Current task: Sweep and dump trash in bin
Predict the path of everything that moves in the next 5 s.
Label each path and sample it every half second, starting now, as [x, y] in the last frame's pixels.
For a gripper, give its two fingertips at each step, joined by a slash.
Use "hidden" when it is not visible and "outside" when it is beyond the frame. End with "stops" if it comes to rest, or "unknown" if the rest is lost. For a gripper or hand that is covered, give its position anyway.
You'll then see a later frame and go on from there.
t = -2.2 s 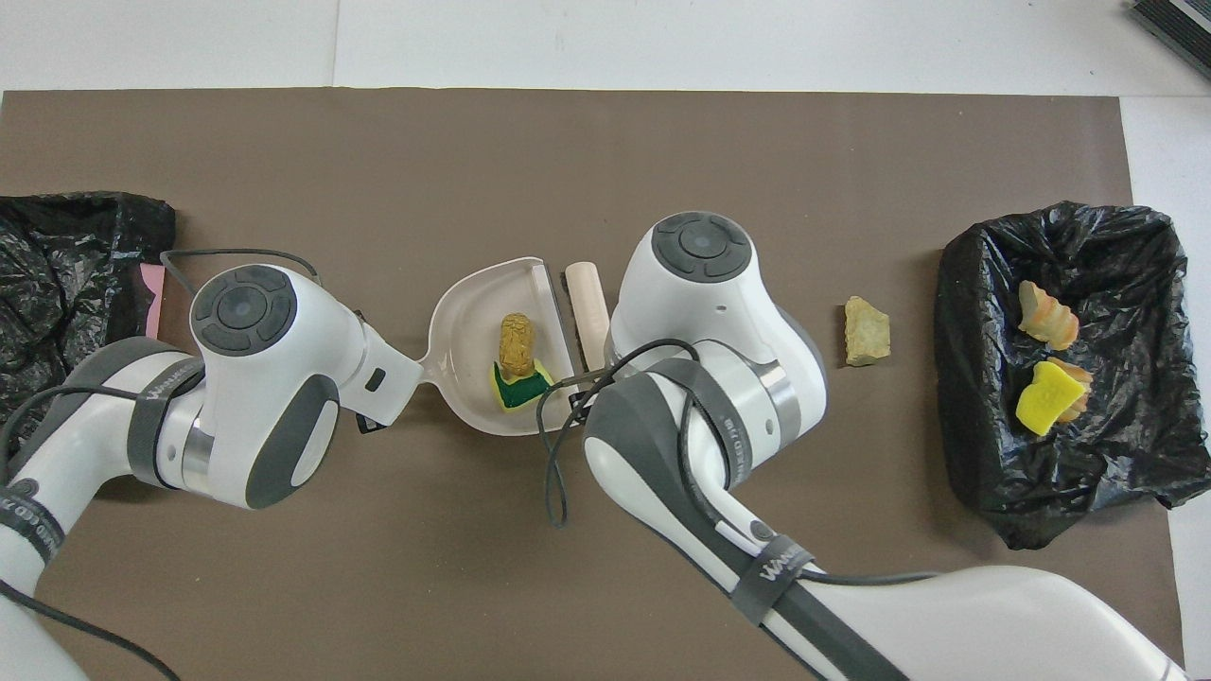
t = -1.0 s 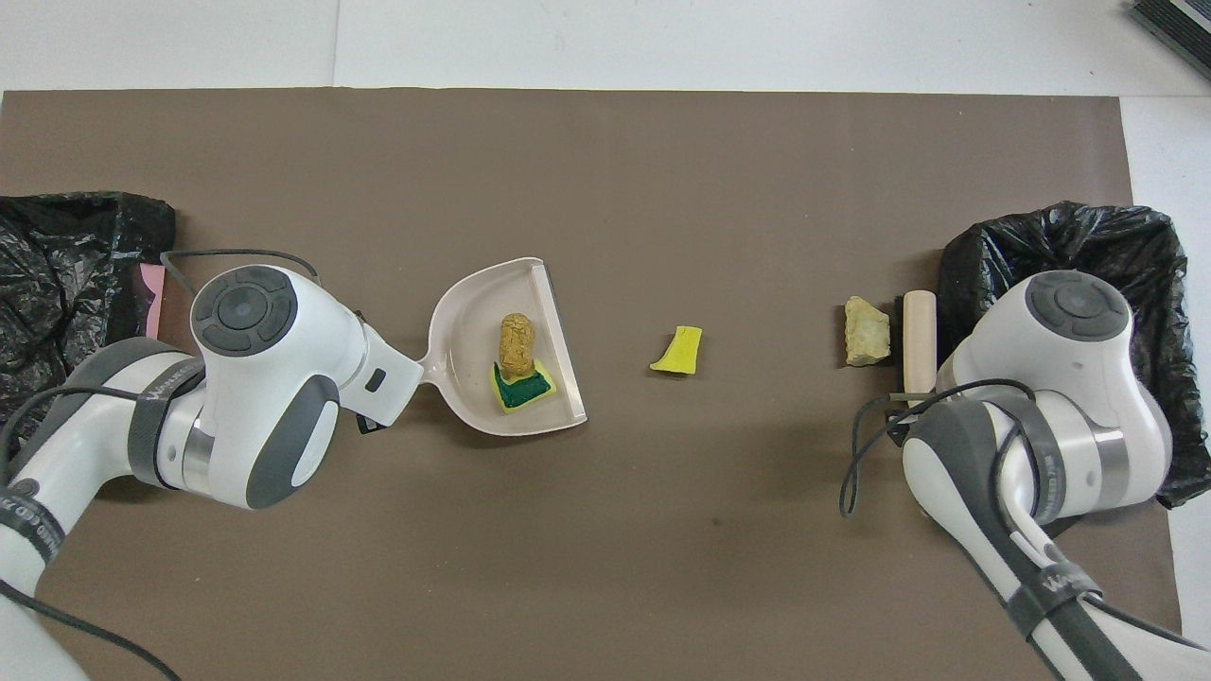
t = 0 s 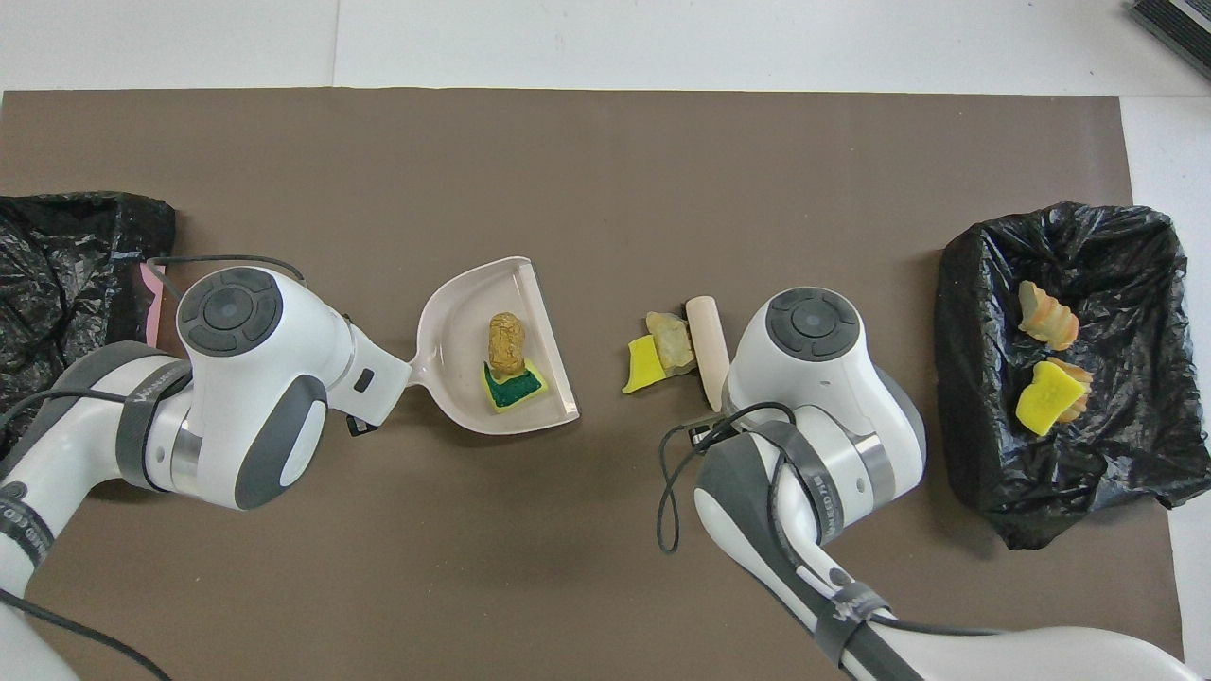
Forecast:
beige dustpan: [469, 350] [465, 352] [461, 352] [455, 351] [415, 337] [344, 315] [148, 262] [26, 292] hidden hidden hidden
beige hand brush: [723, 397] [598, 416] [572, 421] [600, 425] [592, 483] [547, 566] [545, 577] stops
brown nugget: [505, 344] [498, 346] [483, 340] [472, 336] [432, 323] [363, 302] [165, 253] hidden hidden [6, 374] [17, 405]
green and yellow sponge piece: [513, 388] [496, 389] [470, 382] [455, 379] [416, 367] [348, 347] [158, 305] hidden hidden hidden hidden
yellow sponge scrap: [643, 365] [543, 381] [514, 386] [500, 385] [461, 372] [392, 351] [210, 304] [8, 327] hidden hidden [4, 429]
pale bread chunk: [670, 342] [560, 354] [536, 360] [522, 359] [482, 346] [413, 324] [229, 268] [16, 291] [13, 326] [29, 325] [42, 346]
robot's left gripper: [374, 394]/[368, 372] [369, 398]/[363, 376] [367, 399]/[360, 377] [359, 398]/[352, 376] [331, 389]/[324, 367] [245, 371]/[236, 349] [18, 353]/[3, 330] outside outside outside outside
robot's right gripper: [745, 444]/[727, 449] [611, 470]/[592, 473] [568, 481]/[549, 484] [635, 480]/[614, 482] [614, 558]/[593, 560] [560, 627]/[540, 629] [588, 618]/[534, 622] [671, 482]/[589, 479] [833, 343]/[747, 358] [979, 303]/[883, 311] [1056, 300]/[953, 302]

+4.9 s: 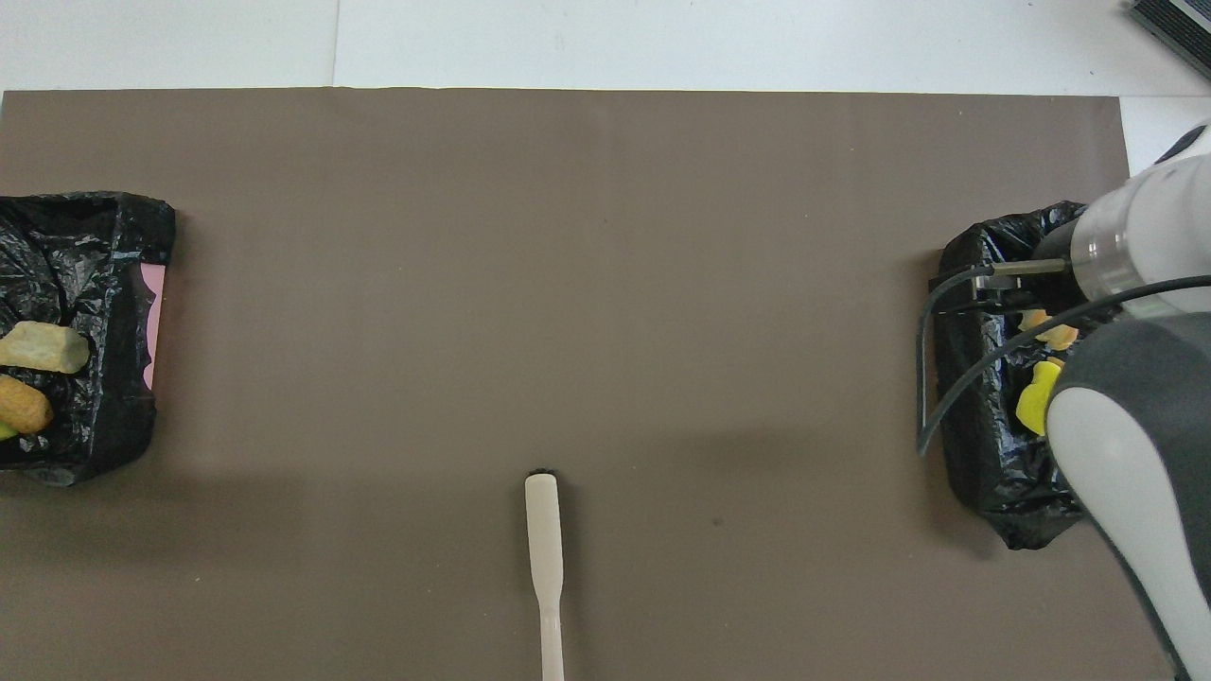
beige dustpan: hidden hidden [55, 276] [174, 246] [340, 216] [460, 210] [518, 245] [528, 276] stops
robot's left gripper: outside outside outside [71, 345]/[44, 326] [279, 309]/[250, 299] [460, 287]/[434, 286] [519, 312]/[495, 311] [542, 335]/[516, 337] [537, 307]/[465, 311] [374, 258]/[287, 251] [174, 274]/[67, 262]
robot's right gripper: [1045, 301]/[943, 303] [1130, 295]/[1021, 291] [1161, 302]/[1053, 291] stops

